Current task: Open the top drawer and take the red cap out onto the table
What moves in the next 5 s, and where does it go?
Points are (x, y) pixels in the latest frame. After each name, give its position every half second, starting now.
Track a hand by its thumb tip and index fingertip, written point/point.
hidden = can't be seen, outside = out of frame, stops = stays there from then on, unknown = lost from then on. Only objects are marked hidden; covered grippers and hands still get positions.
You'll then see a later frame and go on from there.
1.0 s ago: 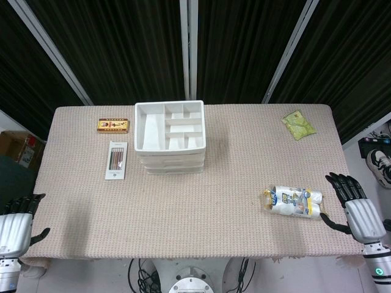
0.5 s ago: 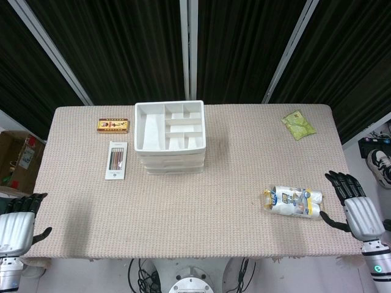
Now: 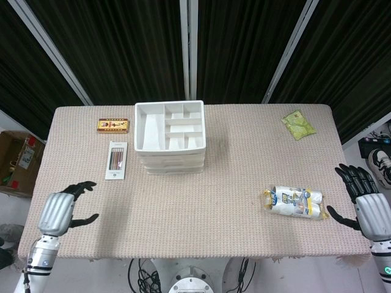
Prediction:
clear plastic drawer: (171, 139) (171, 139) (171, 139) (171, 139) (172, 137) (171, 140) (171, 147) (170, 150) (170, 150) (170, 154) (168, 171)
red cap: hidden hidden hidden hidden hidden hidden (174, 156) (174, 156) (174, 156) (173, 160) (171, 173)
left robot hand: (98, 215)/(96, 184) (156, 206)/(156, 184) (182, 194)/(178, 168) (185, 183)/(180, 161) (183, 173)/(182, 157) (181, 174)/(181, 161) (180, 185)/(179, 168) (174, 196)/(174, 176) (167, 195)/(171, 166) (165, 194)/(170, 171) (161, 209)/(166, 185)
right robot hand: (328, 206)/(335, 168) (328, 209)/(336, 171) (330, 211)/(338, 172) (332, 212)/(340, 174) (333, 213)/(341, 174) (331, 214)/(339, 175) (328, 214)/(336, 176) (329, 213)/(336, 175) (333, 213)/(343, 175) stops

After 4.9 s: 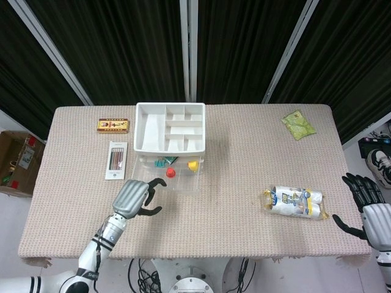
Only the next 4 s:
red cap: (170, 173) (172, 174) (172, 174) (172, 174) (172, 174) (173, 173) (186, 205) hidden (200, 233)
yellow cap: (193, 166) (191, 175) stops
left robot hand: (161, 208)/(166, 186) (159, 215)/(167, 184) (159, 191)/(165, 175) (166, 179)/(172, 168) (169, 177)/(173, 168) (170, 176)/(173, 167) (182, 208)/(191, 197) (194, 229)/(206, 223) (197, 226)/(216, 219)
right robot hand: (334, 215)/(342, 177) (335, 215)/(344, 177) (337, 216)/(348, 178) (340, 217)/(350, 178) (341, 217)/(352, 179) stops

